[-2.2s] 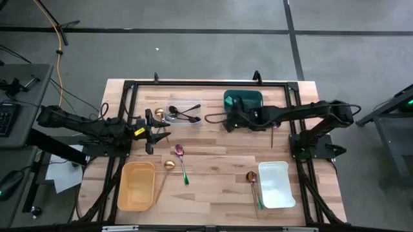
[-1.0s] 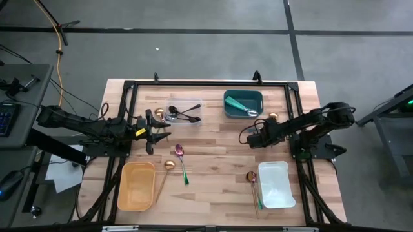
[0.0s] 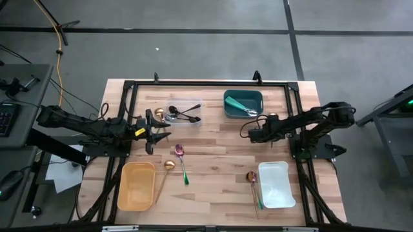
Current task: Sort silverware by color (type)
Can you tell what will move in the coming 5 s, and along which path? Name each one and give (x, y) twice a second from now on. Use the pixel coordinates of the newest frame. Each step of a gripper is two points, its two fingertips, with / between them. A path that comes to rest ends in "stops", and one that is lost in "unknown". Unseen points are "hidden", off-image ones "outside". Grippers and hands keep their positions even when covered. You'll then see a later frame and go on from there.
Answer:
gold spoon: (272, 130) (272, 130) (272, 129) (271, 128) (270, 127) (265, 126) (246, 123) (225, 121) (204, 127) (190, 134) (184, 134)
robot's left gripper: (171, 126)/(171, 133) (171, 127)/(171, 134) (171, 127)/(171, 134) (171, 127)/(171, 134) (171, 127)/(171, 134) (171, 127)/(171, 134) (171, 127)/(171, 134) (172, 127)/(172, 134) (182, 128)/(182, 135) (186, 127)/(185, 139) (188, 132)/(187, 141)
robot's right gripper: (271, 131)/(276, 131) (273, 131)/(274, 131) (273, 131)/(273, 131) (272, 131)/(273, 131) (273, 132)/(273, 132) (268, 125)/(268, 125) (249, 121)/(249, 121) (225, 125)/(225, 125) (205, 127)/(206, 126) (188, 138)/(188, 138) (186, 137)/(186, 136)

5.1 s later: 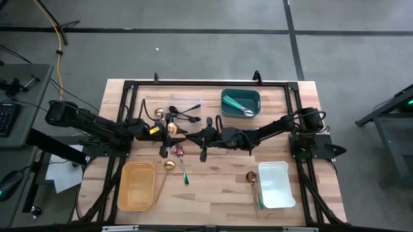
gold spoon: (183, 134) (183, 134) (173, 131) (150, 151) hidden (138, 184) (138, 185) stops
robot's left gripper: (188, 133)/(187, 139) (187, 131)/(187, 132) (178, 130)/(178, 131) (152, 168)/(152, 168) (140, 184)/(140, 185) (139, 185)/(138, 186) (144, 178)/(140, 182) (161, 148)/(160, 155) (166, 166)/(168, 172) (169, 162)/(173, 168) (166, 164)/(170, 170)
robot's right gripper: (186, 137)/(186, 136) (187, 137)/(188, 132) (205, 129)/(211, 121) (211, 127)/(217, 119) stops

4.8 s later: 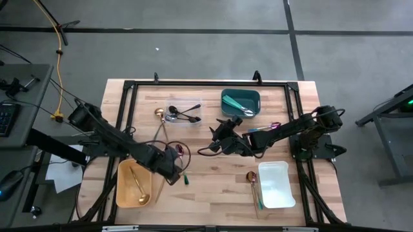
gold spoon: (164, 180) (164, 180) (164, 180) (164, 180) (164, 180) (165, 179) (168, 175) (172, 167) (172, 152) (172, 137) (173, 132)
robot's left gripper: (168, 164)/(172, 170) (164, 165)/(169, 170) (163, 165)/(168, 170) (164, 166)/(169, 171) (164, 169)/(168, 174) (167, 169)/(169, 172) (173, 174)/(173, 174) (176, 173)/(176, 173) (169, 161)/(169, 162) (176, 143)/(176, 143) (180, 135)/(180, 135)
robot's right gripper: (210, 127)/(216, 120) (210, 127)/(216, 120) (210, 127)/(216, 120) (210, 127)/(216, 120) (210, 127)/(216, 120) (210, 127)/(216, 120) (210, 127)/(217, 119) (210, 126)/(217, 119) (210, 126)/(217, 119) (209, 128)/(215, 120) (198, 139)/(201, 129)

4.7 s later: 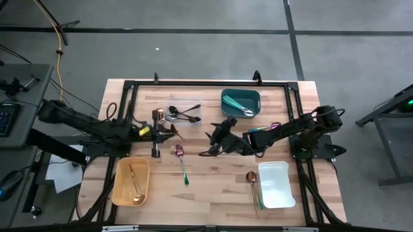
gold spoon: (172, 131) (174, 133) (176, 144) (137, 189) (130, 193) (132, 190) (133, 188) (134, 188) (134, 188) stops
robot's left gripper: (178, 134)/(178, 134) (180, 137)/(180, 138) (179, 145)/(179, 146) (154, 186)/(154, 187) (132, 196)/(132, 196) (133, 190)/(133, 190) (135, 189)/(133, 190) (136, 189)/(134, 190) (142, 182)/(142, 182) (146, 181)/(146, 181) (155, 183)/(155, 183)
robot's right gripper: (206, 132)/(211, 124) (197, 139)/(200, 130) stops

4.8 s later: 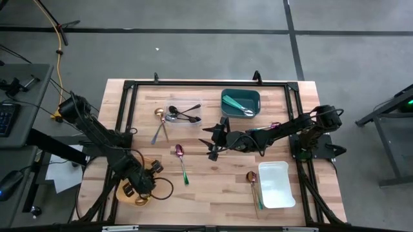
robot's left gripper: (152, 184)/(152, 184) (151, 183)/(151, 183) (143, 203)/(143, 203) (149, 204)/(149, 204) (149, 194)/(149, 194) (175, 153)/(175, 153) (183, 130)/(184, 133) (185, 133)/(185, 138) stops
robot's right gripper: (199, 139)/(202, 130) (199, 140)/(202, 130) (199, 139)/(203, 129) (200, 139)/(203, 130) (200, 139)/(203, 130) (200, 138)/(203, 129) (201, 139)/(204, 130) (213, 139)/(217, 130) (243, 134)/(248, 127) (266, 134)/(269, 126) (270, 139)/(272, 131)

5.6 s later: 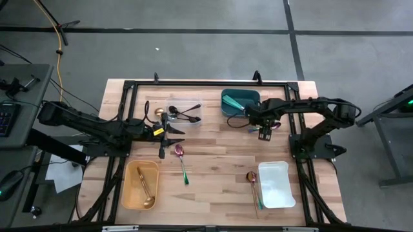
iridescent purple spoon: (266, 127) (266, 127) (266, 127) (266, 127) (266, 127) (266, 127) (267, 128) (268, 129) (262, 129) (242, 131) (216, 133)
robot's right gripper: (264, 131)/(265, 123) (264, 131)/(264, 123) (264, 130)/(263, 123) (265, 132)/(264, 124) (265, 131)/(264, 124) (269, 135)/(269, 127) (268, 133)/(268, 128) (268, 130)/(268, 130) (265, 128)/(265, 128) (229, 134)/(229, 134) (207, 132)/(207, 132)

